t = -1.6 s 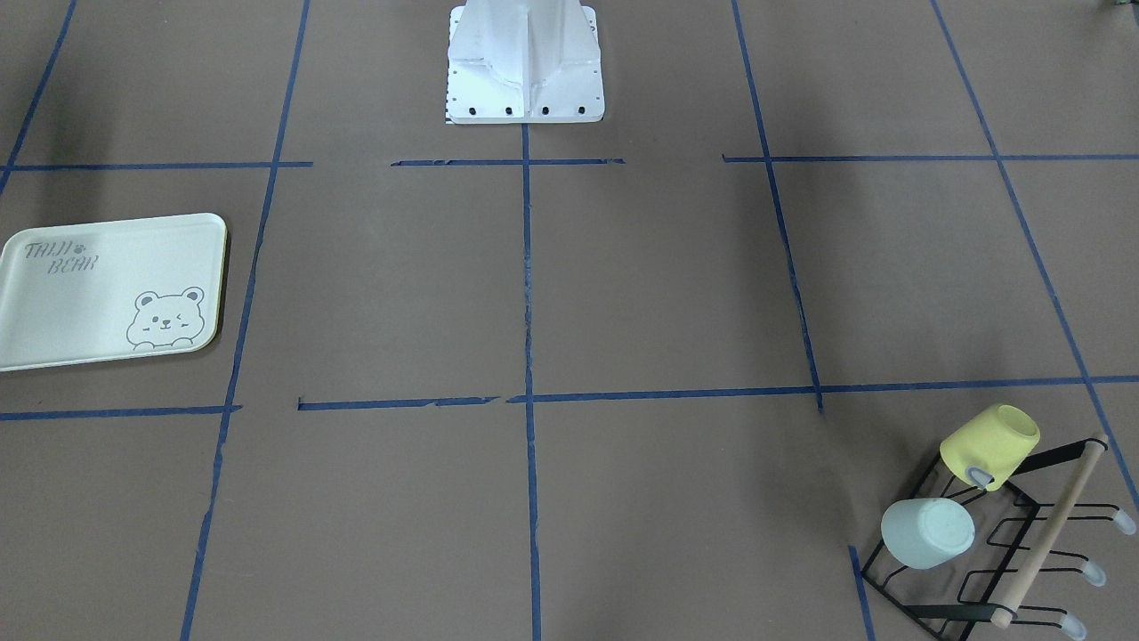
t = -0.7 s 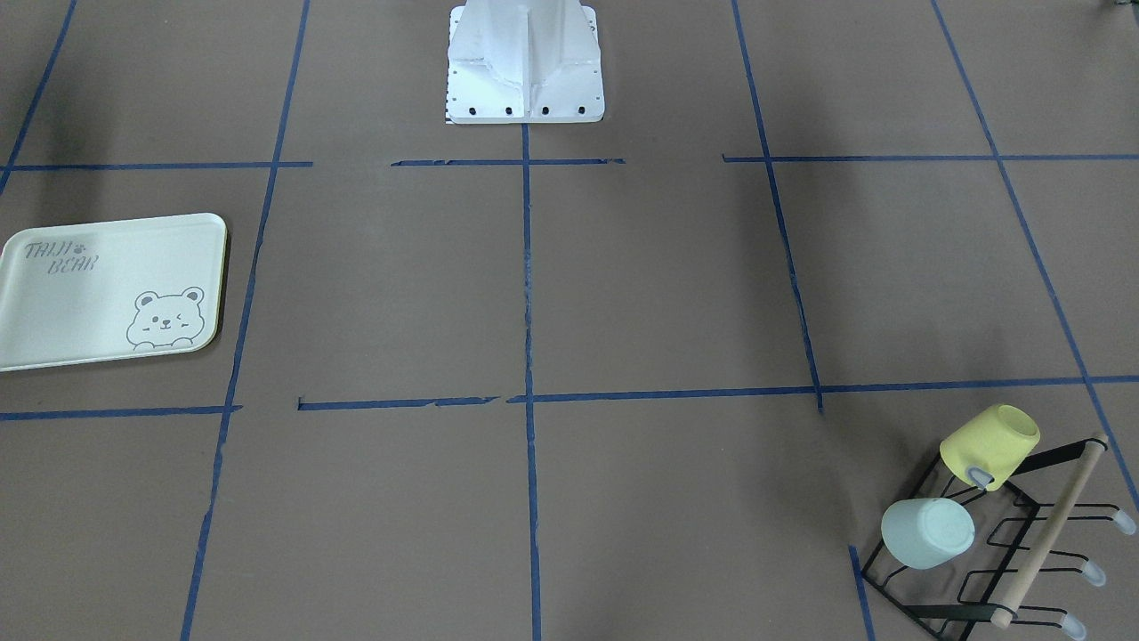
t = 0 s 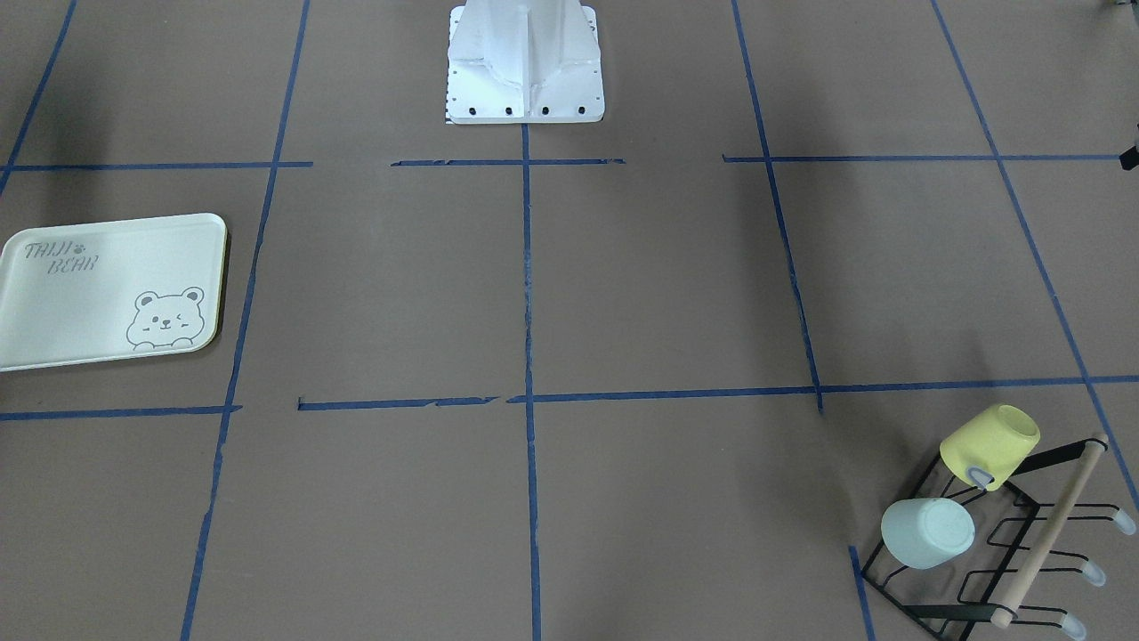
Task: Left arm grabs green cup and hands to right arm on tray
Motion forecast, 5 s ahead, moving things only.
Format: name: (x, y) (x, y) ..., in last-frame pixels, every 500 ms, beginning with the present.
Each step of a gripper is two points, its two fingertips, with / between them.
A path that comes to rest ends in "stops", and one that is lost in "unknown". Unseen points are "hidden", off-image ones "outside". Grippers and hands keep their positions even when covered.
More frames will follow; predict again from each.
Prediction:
robot's left gripper: outside/(1125, 167) outside/(1076, 205) (1047, 297)/(975, 285) (1024, 421)/(941, 417) (1026, 513)/(935, 518) (1000, 531)/(916, 536) (979, 523)/(899, 527) (975, 524)/(898, 527) (974, 528)/(897, 531) (975, 529)/(900, 532) (968, 531)/(910, 532)

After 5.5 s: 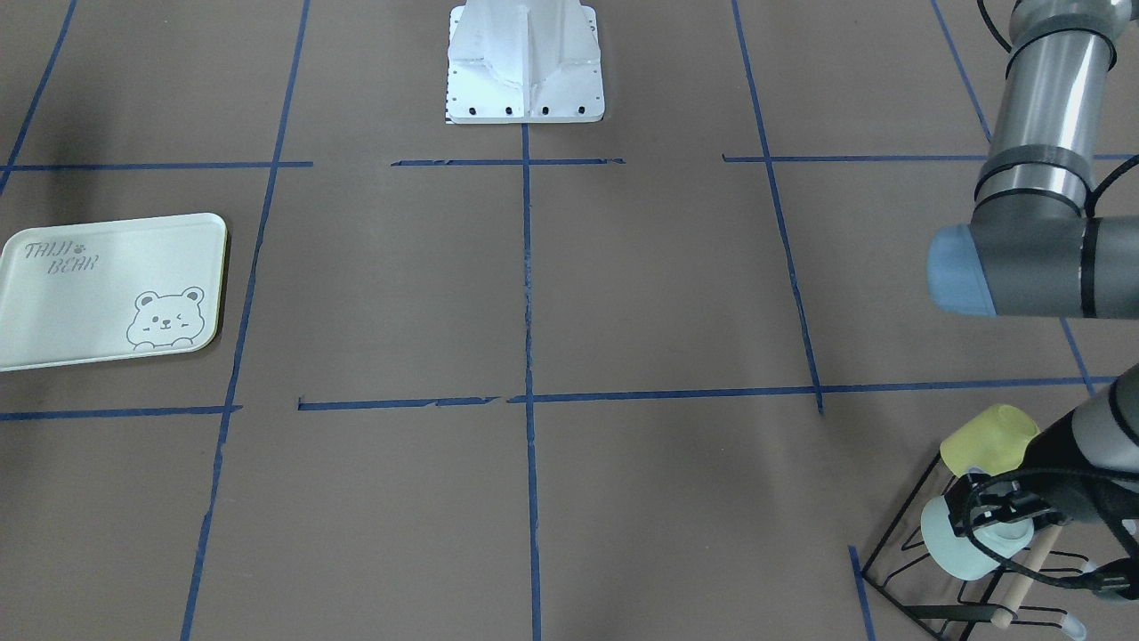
pale green cup: (974, 534) (831, 441) (689, 348) (621, 259) (554, 169) (493, 84) (492, 45) (490, 28) stops
robot's left gripper: (1016, 527)/(956, 528) (983, 473)/(924, 478) (729, 333)/(684, 339) (564, 240)/(534, 240) (527, 163)/(514, 153) (516, 87)/(512, 69) (512, 47)/(511, 29) (509, 41)/(508, 23) stops
robot's right gripper: outside (7, 211)/outside (158, 244)/(92, 274) (303, 213)/(248, 246) (361, 107)/(330, 157) (409, 1)/(405, 71) outside/(432, 41) outside/(446, 31) outside/(459, 22) outside/(472, 2) outside

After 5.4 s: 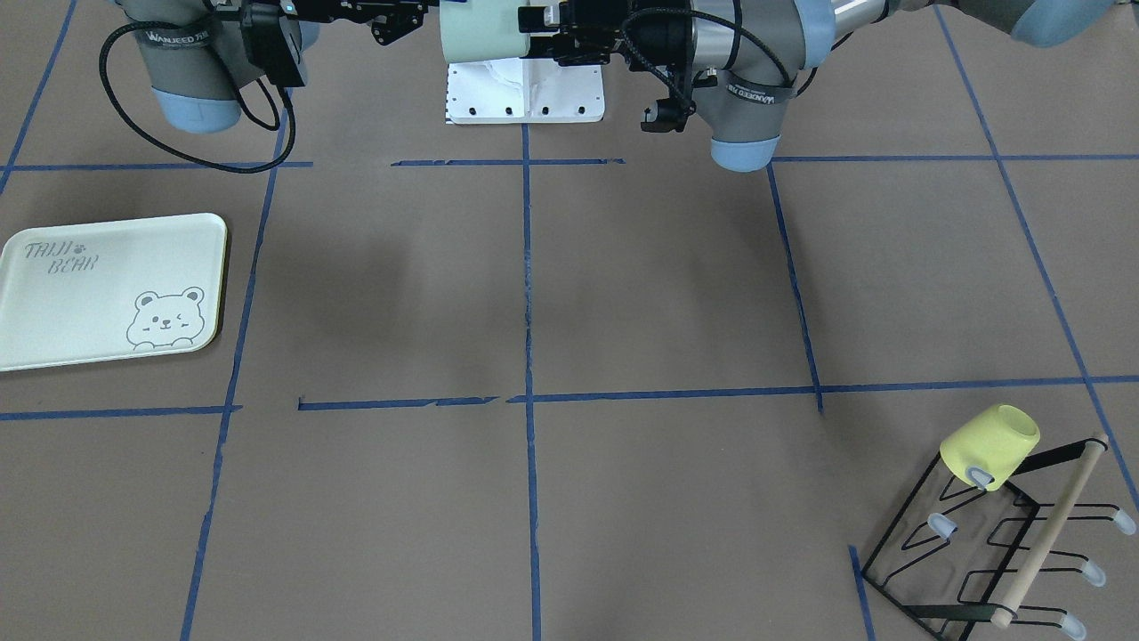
pale green cup: (484, 21) (406, 63) (261, 143) (115, 224) (78, 251) (59, 270) (71, 273) (83, 275) stops
robot's left gripper: (516, 46)/(517, 20) (550, 89)/(554, 62) (651, 240)/(639, 222) (802, 308)/(769, 300) (901, 319)/(858, 310) (951, 320)/(906, 312) (962, 321)/(916, 314) (964, 320)/(918, 313) (977, 313)/(930, 306) (1081, 306)/(1023, 295) outside/(1116, 257)
robot's right gripper: outside (401, 34)/(401, 37) (260, 130)/(260, 131) (113, 210)/(112, 211) (75, 255)/(73, 255) (88, 264)/(86, 264) (101, 271)/(99, 271) (106, 272)/(98, 272) (84, 259)/(31, 262) outside outside

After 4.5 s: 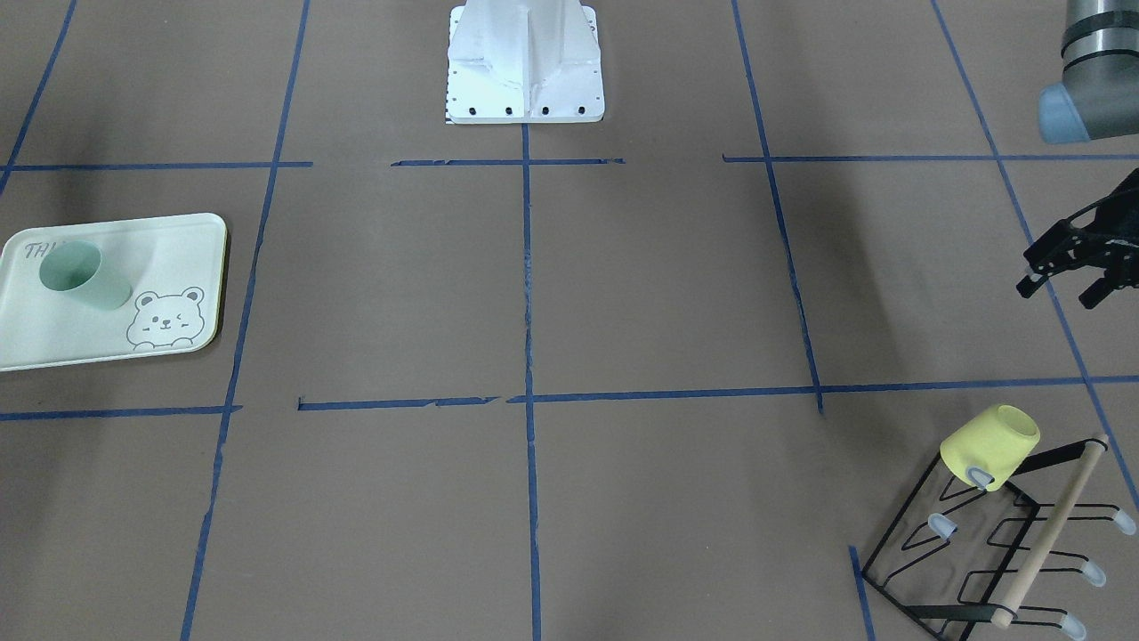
robot's left gripper: (1078, 307)/(1020, 296) outside/(1114, 258) outside outside outside outside outside/(1131, 135) stops

